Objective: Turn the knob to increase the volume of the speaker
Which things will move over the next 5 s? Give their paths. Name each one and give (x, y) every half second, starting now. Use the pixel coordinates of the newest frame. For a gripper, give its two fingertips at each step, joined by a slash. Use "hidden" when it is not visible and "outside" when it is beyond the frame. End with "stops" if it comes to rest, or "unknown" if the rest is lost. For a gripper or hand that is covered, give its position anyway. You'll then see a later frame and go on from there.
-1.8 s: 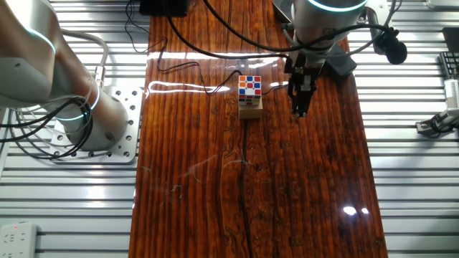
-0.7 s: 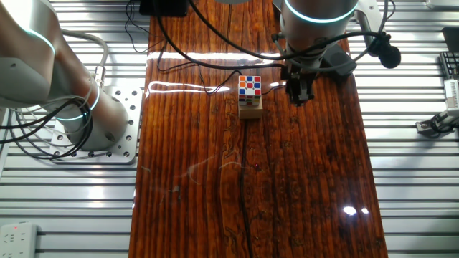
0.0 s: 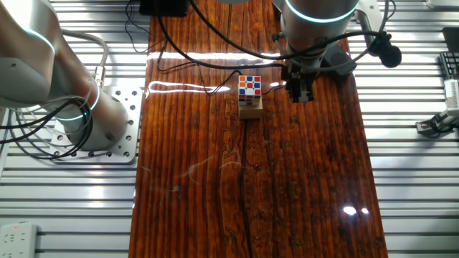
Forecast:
gripper: (293, 96)/(293, 96) (293, 95)/(293, 95) (293, 95)/(293, 95) (294, 95)/(294, 95) (293, 95)/(293, 95) (293, 94)/(293, 94) (299, 84)/(299, 84) (314, 52)/(314, 52) (322, 18)/(322, 18) (327, 2)/(327, 2) (327, 2)/(327, 2)

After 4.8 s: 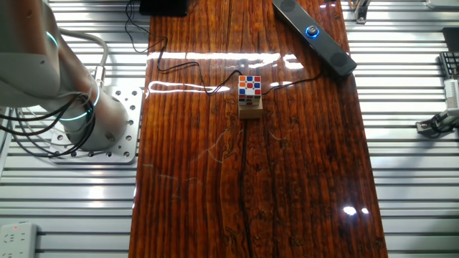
gripper: (327, 2)/(327, 2) (327, 2)/(327, 2) (327, 2)/(327, 2) (327, 2)/(327, 2) (327, 2)/(327, 2) outside outside outside (324, 2)/(324, 2) (323, 11)/(323, 11) (320, 18)/(320, 18)

